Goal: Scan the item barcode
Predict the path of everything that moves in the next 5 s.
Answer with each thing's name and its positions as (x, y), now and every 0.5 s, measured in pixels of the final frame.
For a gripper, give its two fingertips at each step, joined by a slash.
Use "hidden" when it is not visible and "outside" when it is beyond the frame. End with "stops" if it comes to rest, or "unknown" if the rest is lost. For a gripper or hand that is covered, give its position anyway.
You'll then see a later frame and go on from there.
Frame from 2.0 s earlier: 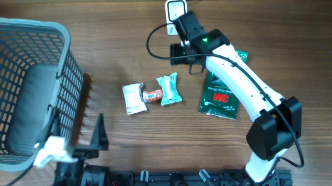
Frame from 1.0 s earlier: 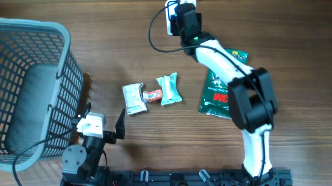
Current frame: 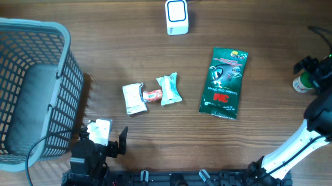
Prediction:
green 3M gloves package: (224, 83) (224, 83) (225, 86) (227, 89) (181, 83) (157, 85) (154, 91) (155, 95) (157, 100) (153, 105) (163, 102)
teal wipes packet: (169, 89) (169, 89) (169, 89) (169, 89) (169, 89) (169, 89) (169, 87) (169, 86) (170, 84) (167, 82) (167, 82)
small red packet: (153, 96) (153, 96) (153, 96) (153, 96) (153, 96) (153, 96) (150, 97) (147, 99) (144, 101) hidden (143, 100)
white sachet: (134, 99) (134, 99) (134, 99) (134, 99) (134, 99) (134, 99) (131, 99) (128, 100) (124, 101) (120, 103) (120, 104)
robot's right gripper: (296, 73)/(313, 92) (226, 49)/(252, 57) (209, 74)/(233, 77) (218, 86)/(218, 86) (176, 79)/(176, 79) (151, 80)/(151, 80) (171, 88)/(171, 88) (173, 97)/(182, 99) (155, 109)/(167, 109) (154, 110)/(154, 110) (173, 119)/(173, 119)

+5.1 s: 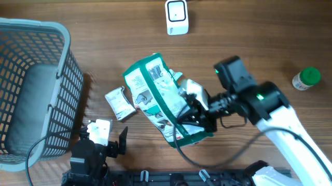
white jar with green lid: (307, 79) (307, 79) (307, 79) (307, 79) (307, 79) (307, 81) (308, 87) (309, 92) stops
green 3M gloves package: (165, 101) (182, 61) (198, 21) (202, 19) (215, 23) (245, 27) (273, 39) (301, 51) (307, 54) stops
robot's right gripper: (178, 121)/(178, 121) (186, 111)/(186, 111) (206, 49)/(206, 49) (203, 30)/(204, 30) (206, 27)/(207, 27) (269, 23)/(269, 23) (288, 56)/(289, 56) (286, 30)/(310, 41) (164, 70)/(182, 77) (163, 94)/(168, 95) (183, 96)/(206, 99)

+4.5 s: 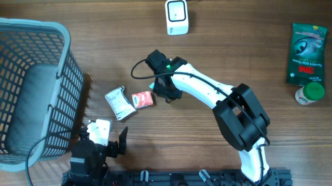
teal wipes packet: (165, 84) (171, 85) (177, 86) (177, 86) (177, 86) (178, 83) (181, 93) (187, 103) (192, 109) (187, 117) (182, 126)
robot's right gripper: (163, 94)/(168, 95) (183, 96)/(206, 99) (162, 86)/(185, 96) (176, 98)/(200, 113) (176, 95)/(187, 111) (177, 84)/(179, 102) (188, 94)/(188, 94) (189, 98)/(208, 107) (191, 106)/(208, 115) (195, 104)/(196, 104) (188, 121)/(189, 119)

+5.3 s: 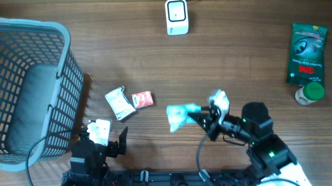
teal wipes packet: (183, 116) (191, 40) (201, 10) (192, 13) (184, 16) (211, 25) (240, 40) (252, 55) (262, 68) (269, 69) (276, 69)
robot's right gripper: (190, 111)/(192, 109) (199, 26)/(201, 26) (194, 15)/(195, 13) (187, 9)/(187, 8) (180, 15)/(180, 13) (205, 15)/(206, 13) (279, 60)/(287, 62) (198, 56)/(217, 62) (184, 84)/(190, 84) (249, 76)/(249, 76) (272, 72)/(272, 72)

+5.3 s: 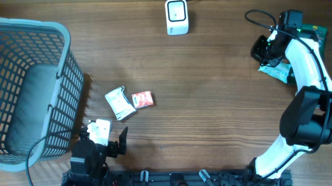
teal wipes packet: (275, 71) (282, 67) stops
small red packet: (143, 100) (143, 100) (143, 100) (143, 100) (137, 106) (156, 96) (191, 96) (192, 87) (190, 5) (188, 10) hidden
robot's right gripper: (254, 56)/(255, 57) (280, 69)/(280, 69) (268, 42)/(284, 58) (156, 83)/(172, 84) (138, 97)/(150, 98) (153, 102)/(154, 102) (202, 98)/(202, 99) (200, 88)/(200, 88) (198, 3)/(198, 3) (186, 9)/(187, 9) (294, 27)/(294, 28)

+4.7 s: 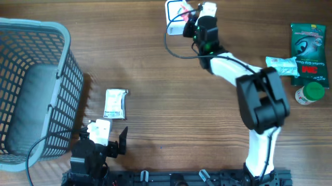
small red packet: (187, 11) hidden (330, 84) stops
white sachet: (115, 104) (115, 104) (115, 104) (115, 104) (126, 99) (145, 90) (164, 81) (164, 82) (165, 80) (167, 82) (168, 83)
robot's right gripper: (193, 14)/(194, 15) outside (307, 12)/(319, 34) (127, 84)/(128, 83) (110, 112)/(110, 112) (169, 84)/(170, 84) (168, 88)/(180, 69) (159, 91)/(164, 70) (160, 85)/(168, 73) (159, 83)/(175, 70) (154, 79)/(168, 69)

